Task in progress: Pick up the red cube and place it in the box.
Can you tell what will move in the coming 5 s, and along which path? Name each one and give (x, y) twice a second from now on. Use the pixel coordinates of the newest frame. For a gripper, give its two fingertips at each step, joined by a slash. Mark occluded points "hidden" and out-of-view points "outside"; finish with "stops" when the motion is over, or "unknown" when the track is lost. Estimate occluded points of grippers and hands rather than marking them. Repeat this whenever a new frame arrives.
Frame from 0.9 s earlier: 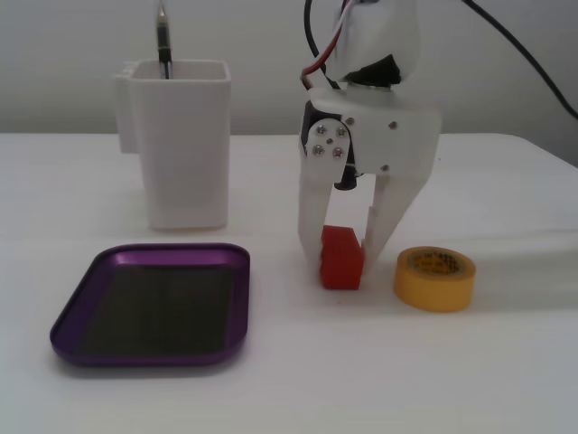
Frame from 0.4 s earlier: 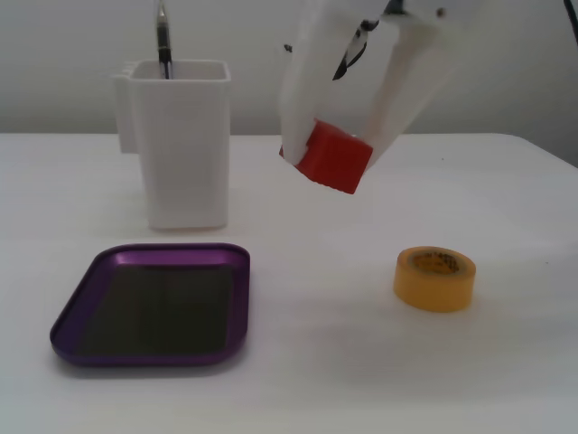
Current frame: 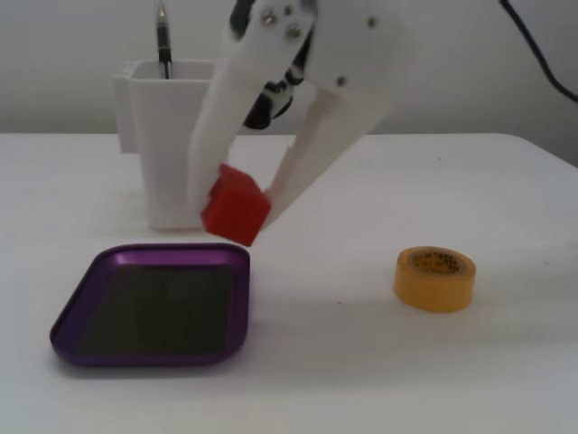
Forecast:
red cube: (236, 205) (183, 252) (188, 272) (190, 278) stops
white robot gripper: (199, 218)/(261, 227) (154, 259)/(207, 272) (152, 262)/(221, 276) (112, 110)/(210, 139) outside (336, 136)/(403, 169) (356, 175)/(407, 219) (355, 134)/(391, 186) (394, 187)/(404, 202) stops

